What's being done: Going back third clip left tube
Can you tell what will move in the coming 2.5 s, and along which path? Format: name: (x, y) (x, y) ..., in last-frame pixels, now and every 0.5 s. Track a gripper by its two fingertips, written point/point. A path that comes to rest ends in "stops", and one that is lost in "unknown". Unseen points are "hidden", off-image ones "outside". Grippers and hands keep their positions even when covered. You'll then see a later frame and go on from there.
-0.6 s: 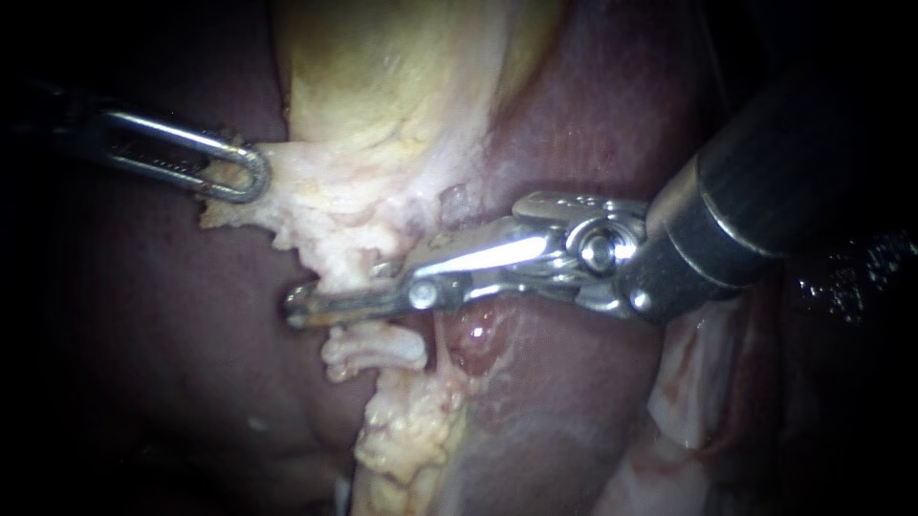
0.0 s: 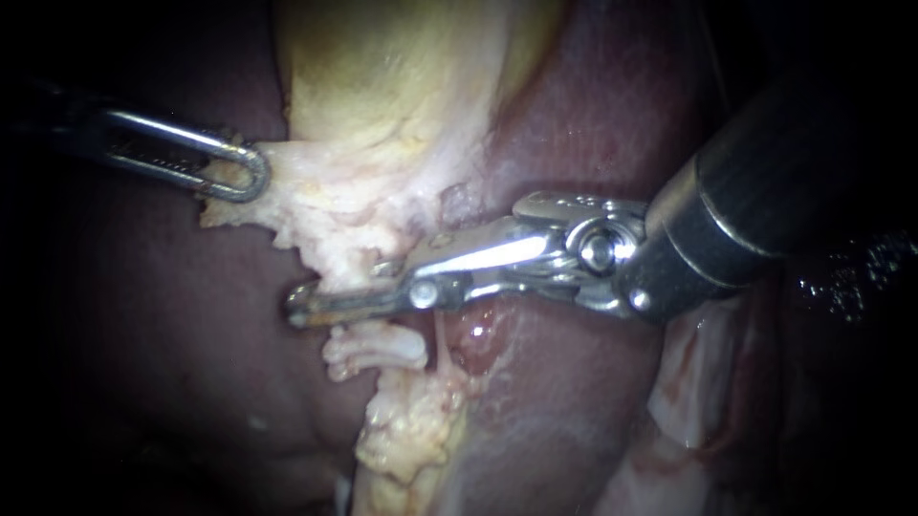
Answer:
white surgical clip: (339, 300) (344, 284) (333, 272) (335, 270) (337, 275) (342, 276)
right gripper: (294, 295)/(293, 318) (301, 275)/(287, 330) (309, 267)/(301, 325) (384, 263)/(380, 330) (468, 266)/(468, 345) (514, 268)/(520, 350)

